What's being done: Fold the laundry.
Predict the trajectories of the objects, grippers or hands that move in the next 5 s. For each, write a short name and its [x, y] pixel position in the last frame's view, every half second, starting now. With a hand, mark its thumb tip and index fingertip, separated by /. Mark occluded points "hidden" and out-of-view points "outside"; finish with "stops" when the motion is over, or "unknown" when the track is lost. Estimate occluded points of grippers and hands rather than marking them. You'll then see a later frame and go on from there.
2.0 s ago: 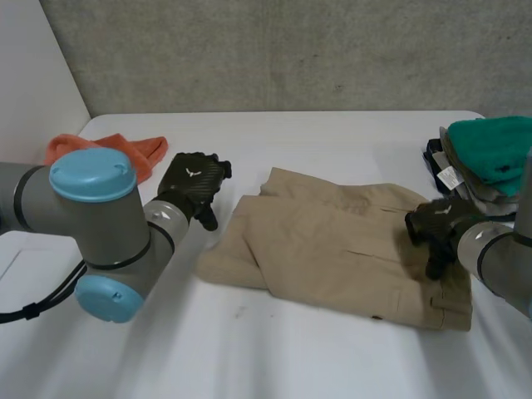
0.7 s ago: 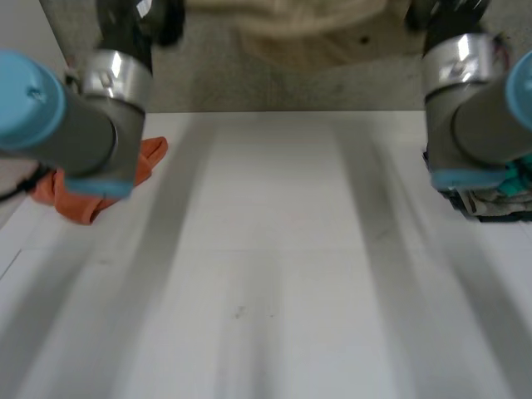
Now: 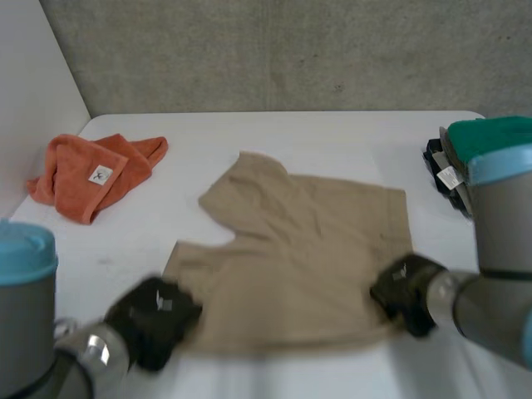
khaki shorts: [295, 262] [305, 232] [313, 224] [312, 229] [306, 233] [300, 238] [298, 239] [295, 239] [305, 220] [374, 139] [491, 126]
left robot hand: [166, 356]/[198, 316] [216, 214]/[238, 177] [248, 178]/[271, 116] [257, 188]/[282, 105] [260, 181]/[280, 93] [262, 174]/[279, 81] [265, 233]/[287, 158] [263, 224]/[297, 145] [291, 217]/[347, 125] [289, 192]/[342, 90] [296, 187]/[344, 80]
right robot hand: [409, 329]/[381, 308] [405, 238]/[387, 211] [406, 213]/[389, 158] [389, 220]/[370, 147] [358, 220]/[339, 145] [327, 220]/[307, 143] [352, 239]/[330, 171] [349, 242]/[324, 176] [316, 254]/[298, 201] [396, 128]/[385, 93] [528, 133]/[521, 91]

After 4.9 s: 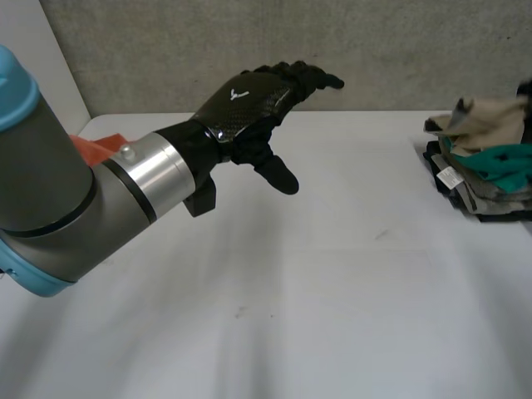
khaki shorts: [490, 125] [491, 131] [492, 136] stops
orange towel: [96, 173] [96, 173] [96, 173] [97, 172] [125, 162] [232, 147] [259, 209] [270, 234] [271, 233] [273, 231] [274, 229]
left robot hand: [293, 190]/[342, 85] [305, 176]/[356, 59] [266, 159]/[305, 43] [73, 146]/[67, 81] [121, 177]/[122, 147] [220, 136]/[222, 94] [148, 195]/[160, 138] [123, 222]/[138, 161] [129, 229]/[144, 167] [137, 235]/[152, 170] [144, 240]/[160, 172]
right robot hand: [528, 133]/[521, 91] outside outside [376, 190]/[347, 108] [357, 276]/[324, 205] [372, 260]/[348, 190] [368, 269]/[349, 200] [355, 240]/[341, 197] [336, 206]/[326, 189] [319, 201]/[309, 185] [302, 195]/[293, 181]

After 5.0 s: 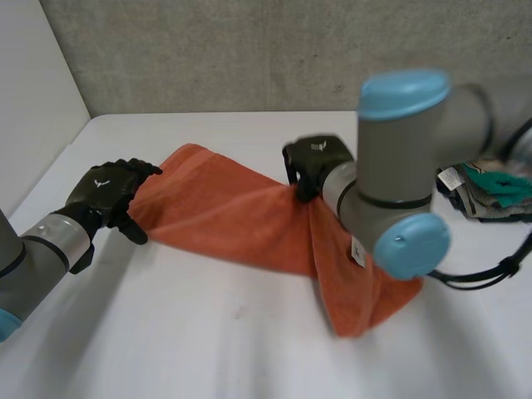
orange towel: [274, 229] [285, 214] [280, 221] [284, 219] [273, 234] [254, 109] [258, 149] [266, 199] [268, 204] [270, 152] [268, 157]
left robot hand: [144, 240]/[160, 172] [153, 241]/[167, 188] [152, 229]/[160, 200] [160, 245]/[174, 199] [131, 191]/[136, 170] outside [145, 175]/[147, 157] [149, 197]/[152, 178] [150, 202]/[152, 184] [98, 131]/[100, 111] [108, 114]/[116, 90]
right robot hand: [302, 195]/[293, 181] [302, 171]/[287, 154] [321, 181]/[306, 164] [326, 173]/[312, 156] [365, 212]/[349, 197] outside [353, 229]/[339, 208] [381, 241]/[365, 188] [387, 249]/[377, 224] [482, 133]/[464, 100] [445, 71]/[435, 46]

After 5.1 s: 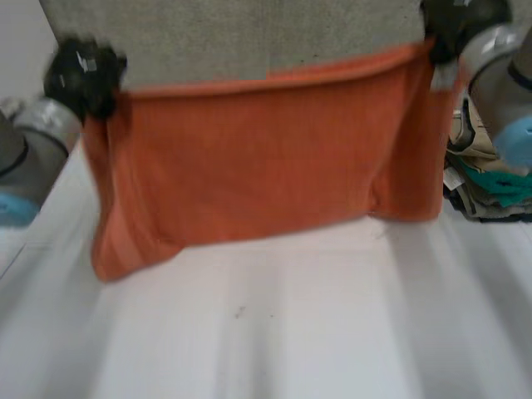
orange towel: [268, 158] [254, 71] [248, 198] [247, 198] [248, 198] [247, 200] [247, 215] [260, 238] [263, 228] [277, 223] [330, 233]
left robot hand: [110, 111]/[119, 86] [64, 88]/[62, 70] [108, 234]/[112, 199] [98, 250]/[103, 211] [113, 240]/[116, 206] [102, 236]/[102, 213] [74, 253]/[85, 233] [103, 245]/[126, 218] [121, 225]/[140, 177] [135, 210]/[152, 145] [133, 213]/[149, 144]
right robot hand: [437, 58]/[429, 36] [424, 62]/[416, 41] [398, 230]/[387, 214] [402, 233]/[391, 216] [403, 237]/[391, 219] [406, 241]/[394, 224] [422, 249]/[407, 232] [431, 244]/[413, 220] [420, 252]/[402, 214] [427, 254]/[410, 207] [506, 224]/[494, 197]

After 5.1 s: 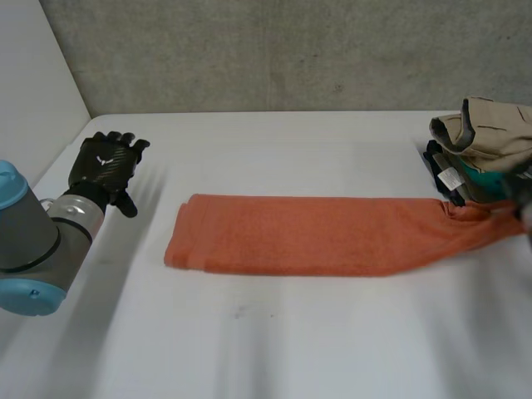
orange towel: [341, 234] [259, 231] [259, 233] [259, 229] [299, 252] [266, 254] [266, 254] [265, 254] [265, 254] [289, 226] [412, 97]
left robot hand: [132, 214]/[148, 144] [130, 204]/[140, 131] [197, 209]/[219, 133] [199, 234]/[209, 172] [150, 254]/[175, 177] [185, 214]/[193, 130] [228, 226]/[246, 143] [228, 234]/[261, 154] [268, 252]/[337, 163] [266, 246]/[335, 154] [260, 218]/[328, 114]
right robot hand: [522, 219]/[511, 195] [179, 252]/[169, 234] [312, 261]/[286, 191] [342, 269]/[322, 233] [381, 241]/[365, 211] [266, 261]/[224, 182] [319, 241]/[294, 164] [326, 255]/[293, 188] [286, 311]/[254, 257] [303, 258]/[281, 216] [428, 105]/[417, 68]

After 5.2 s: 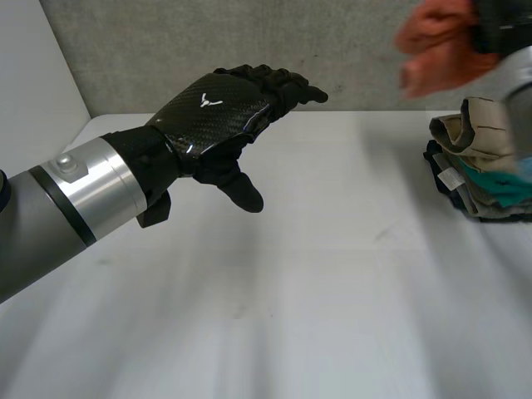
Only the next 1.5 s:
khaki shorts: [492, 136] [491, 140] [491, 144] [490, 147]
orange towel: [461, 46] [478, 78] [495, 110] [505, 129]
left robot hand: [258, 207]/[325, 98] [227, 151]/[275, 60] [196, 94]/[225, 23] [177, 61]/[195, 0]

